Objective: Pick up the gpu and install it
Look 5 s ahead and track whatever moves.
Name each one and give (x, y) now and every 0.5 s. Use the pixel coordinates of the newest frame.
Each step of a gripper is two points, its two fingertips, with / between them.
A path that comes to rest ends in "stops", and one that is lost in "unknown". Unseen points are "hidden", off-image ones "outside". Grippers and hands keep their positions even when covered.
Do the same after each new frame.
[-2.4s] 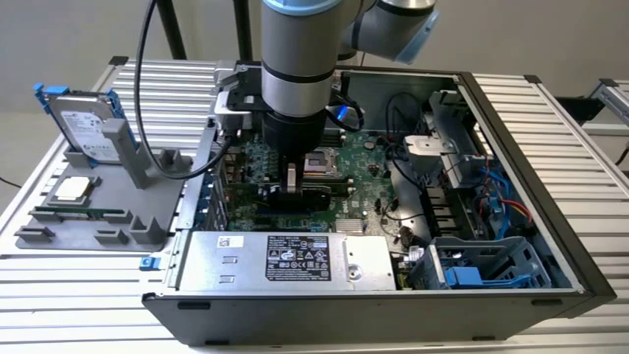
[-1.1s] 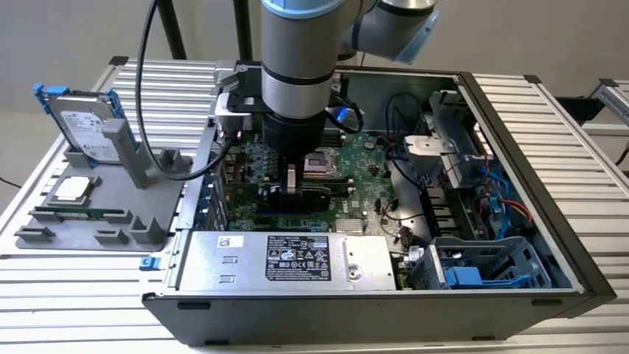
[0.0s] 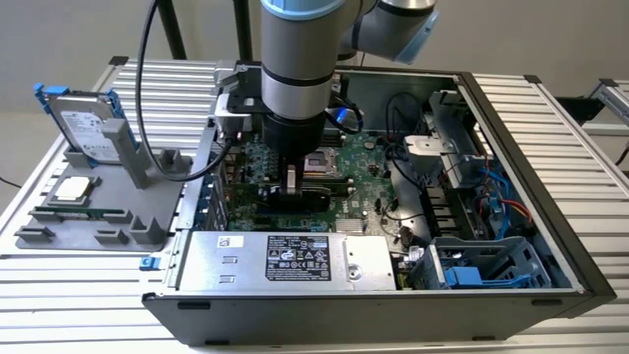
gripper: (286, 200)/(286, 200) (285, 200)/(285, 200) (285, 200)/(285, 200) (284, 202)/(284, 202) (284, 203)/(284, 203) (284, 203)/(284, 203) (284, 204)/(284, 204) (284, 204)/(284, 204) (284, 204)/(284, 204) (285, 179)/(285, 223) (285, 178)/(285, 222)

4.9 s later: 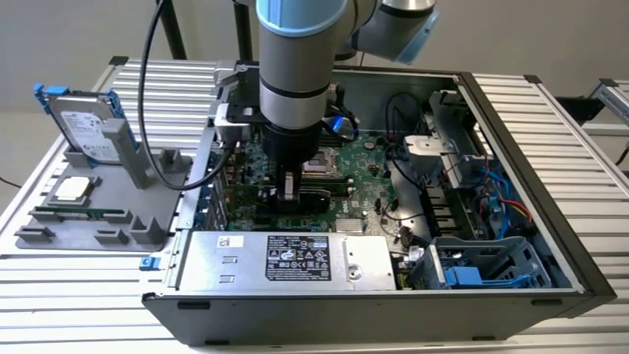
gripper: (285, 179)/(285, 223) (285, 174)/(285, 218) (285, 164)/(285, 209) (285, 155)/(285, 200) (285, 182)/(285, 182) stops

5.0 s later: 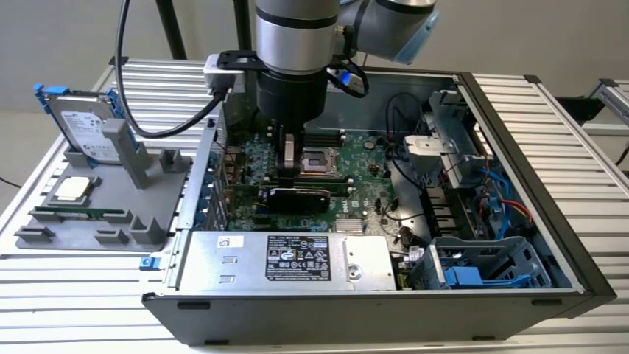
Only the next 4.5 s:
gripper: (284, 186)/(284, 186) (279, 186)/(279, 186) (268, 185)/(268, 185) (260, 183)/(260, 183) (253, 181)/(253, 181) (246, 179)/(246, 179) (243, 177)/(243, 177) (240, 174)/(240, 174) (236, 172)/(236, 172) (231, 170)/(231, 170)

